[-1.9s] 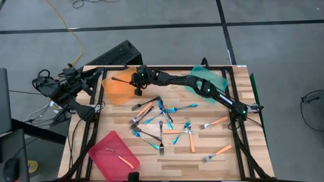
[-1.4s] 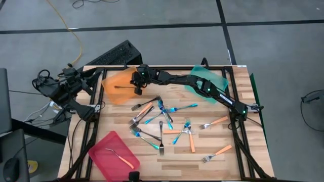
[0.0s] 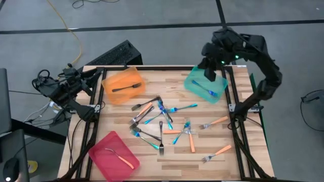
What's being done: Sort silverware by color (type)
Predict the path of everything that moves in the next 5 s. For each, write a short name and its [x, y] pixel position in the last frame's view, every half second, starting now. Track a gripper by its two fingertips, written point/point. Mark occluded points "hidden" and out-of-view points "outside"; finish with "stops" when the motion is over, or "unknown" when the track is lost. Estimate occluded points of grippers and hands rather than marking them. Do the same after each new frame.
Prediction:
iridescent blue fork: [182, 108] [182, 108] [182, 108] [182, 108] [182, 108] [182, 108] [182, 109] [179, 102] [187, 84] [198, 64] [208, 70]
robot's right gripper: [197, 70]/[198, 68] [201, 93]/[202, 91] [185, 105]/[185, 101] [180, 114]/[180, 107] [177, 113]/[178, 107] [177, 110]/[177, 108] [177, 110]/[177, 109] [174, 103]/[174, 102] [173, 84]/[173, 83] [192, 63]/[192, 62] [203, 68]/[204, 67]

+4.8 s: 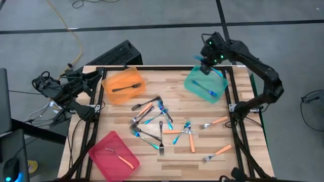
iridescent blue fork: [209, 66] [207, 75] [206, 81] [207, 85] [206, 87] stops
robot's right gripper: [203, 64]/[203, 64] [201, 74]/[201, 73] [202, 80]/[202, 80] [202, 84]/[203, 83] [201, 86]/[202, 85] [201, 86]/[202, 85] [201, 86]/[202, 85] [200, 85]/[202, 83] [195, 73]/[196, 71] [191, 88]/[191, 85] [209, 113]/[208, 110]

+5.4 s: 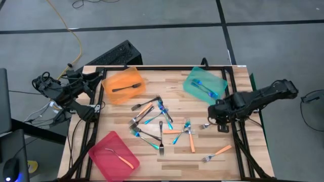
wooden-handled fork: [214, 123] [214, 123] [214, 123] [214, 123] [214, 123] [213, 123] [210, 121] [195, 110] [181, 100] [160, 100] [134, 116]
robot's right gripper: [216, 123]/[216, 120] [211, 127]/[210, 121] [210, 127]/[210, 121] [209, 125]/[210, 119] [211, 126]/[211, 120] [210, 126]/[211, 123] [210, 126]/[210, 125] [198, 120]/[198, 119] [179, 101]/[179, 101] [160, 94]/[161, 94] [126, 110]/[126, 110]

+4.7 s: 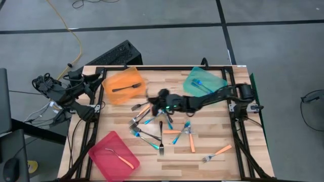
wooden-handled fork: [150, 103] [123, 125] [116, 146] [119, 153] [120, 151] [120, 151] [119, 154] stops
robot's right gripper: [147, 100]/[148, 99] [115, 120]/[115, 119] [110, 148]/[110, 147] [114, 153]/[114, 152] [116, 149]/[116, 148] [116, 148]/[116, 146] [116, 148]/[116, 146] [112, 128]/[112, 125] [134, 96]/[134, 92] [151, 86]/[151, 83] [137, 98]/[136, 95]

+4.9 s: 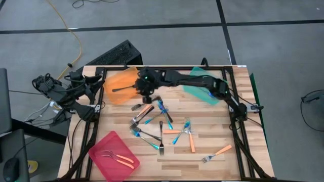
black fork: [145, 104] [145, 104] [145, 104] [145, 104] [146, 105] [144, 104] [133, 98] [126, 92] [126, 88] [126, 85] [127, 85]
iridescent blue fork: [165, 116] [165, 116] [165, 116] [165, 116] [165, 116] [166, 120] [167, 124] stops
robot's right gripper: [138, 95]/[138, 92] [139, 106]/[138, 99] [139, 107]/[138, 100] [139, 110]/[139, 103] [140, 109]/[141, 106] [139, 108]/[139, 105] [124, 101]/[124, 98] [118, 95]/[118, 91] [118, 89]/[117, 85] [118, 86]/[118, 83] [119, 87]/[119, 83]

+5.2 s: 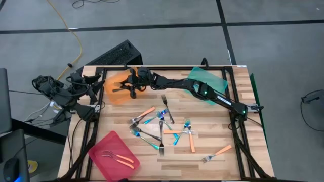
black fork: [128, 85] [128, 85] [127, 88] [125, 93] stops
robot's left gripper: [101, 76]/[105, 80] [101, 76]/[104, 80] [101, 76]/[104, 80] [101, 77]/[104, 80] [102, 77]/[105, 81] [104, 82]/[107, 85] [106, 85]/[108, 89] [106, 86]/[108, 90] [106, 87]/[108, 90] [108, 89]/[110, 92] [109, 92]/[111, 95]
robot's right gripper: [120, 87]/[120, 83] [121, 87]/[121, 83] [121, 87]/[121, 82] [118, 81]/[119, 75] [130, 65]/[131, 60] [162, 63]/[164, 57] [178, 81]/[182, 76] [178, 114]/[181, 109] [169, 133]/[172, 128] [164, 128]/[167, 123] [163, 116]/[167, 113]

